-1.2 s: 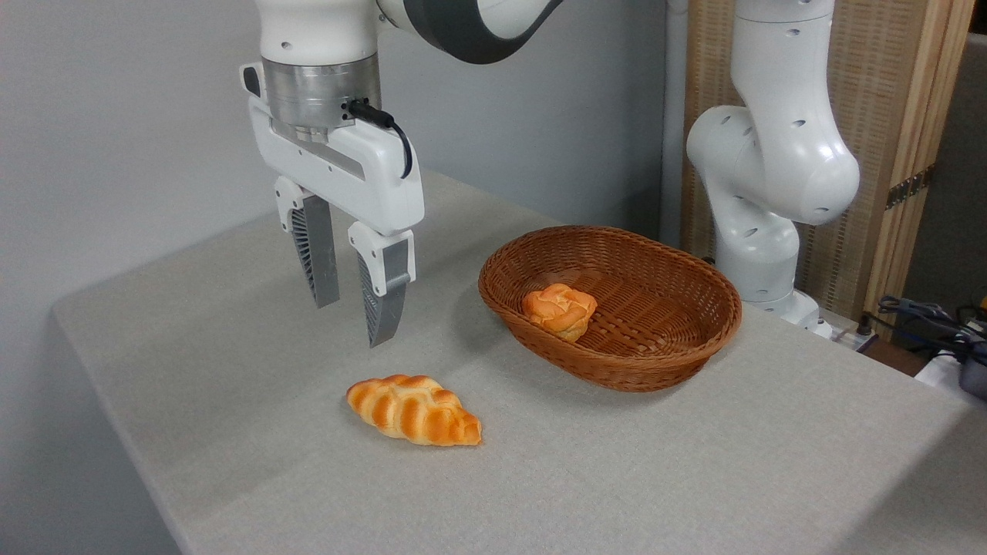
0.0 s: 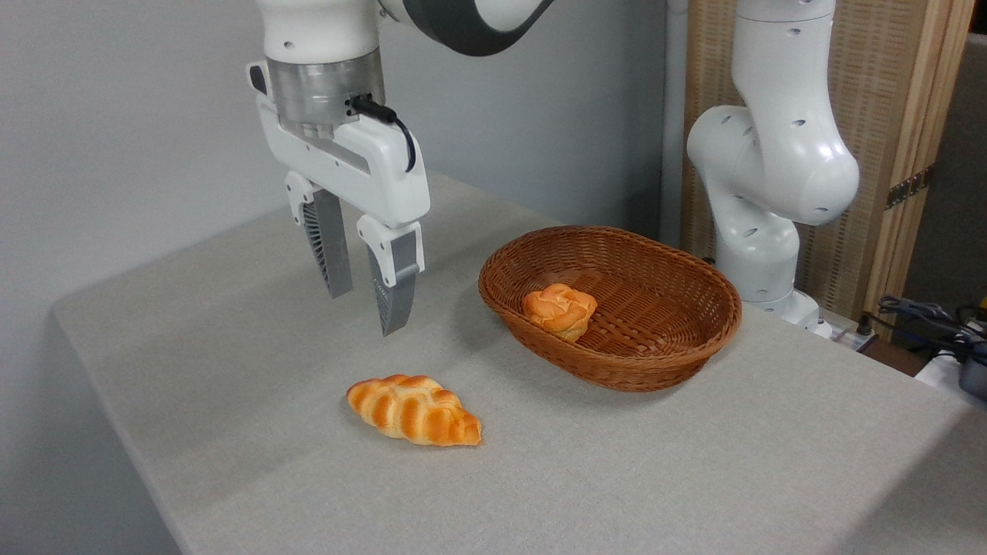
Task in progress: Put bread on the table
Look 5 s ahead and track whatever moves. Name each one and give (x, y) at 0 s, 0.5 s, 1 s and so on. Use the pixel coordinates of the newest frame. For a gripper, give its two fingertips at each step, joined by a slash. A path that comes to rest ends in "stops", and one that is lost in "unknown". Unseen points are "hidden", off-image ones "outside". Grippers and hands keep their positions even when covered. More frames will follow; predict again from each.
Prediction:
round orange bread roll: (560, 313) (560, 313) (560, 313) (560, 313) (560, 313) (561, 312) (561, 312) (561, 298) (532, 273) (483, 282) (434, 316)
robot gripper: (341, 293)/(395, 331) (419, 262)/(470, 297) (493, 259)/(538, 290) (530, 278)/(570, 307) (542, 291)/(575, 317) (547, 299)/(572, 321) (553, 307)/(568, 325) (552, 292)/(565, 308) (521, 265)/(532, 279) (474, 274)/(483, 288) (429, 306)/(434, 322)

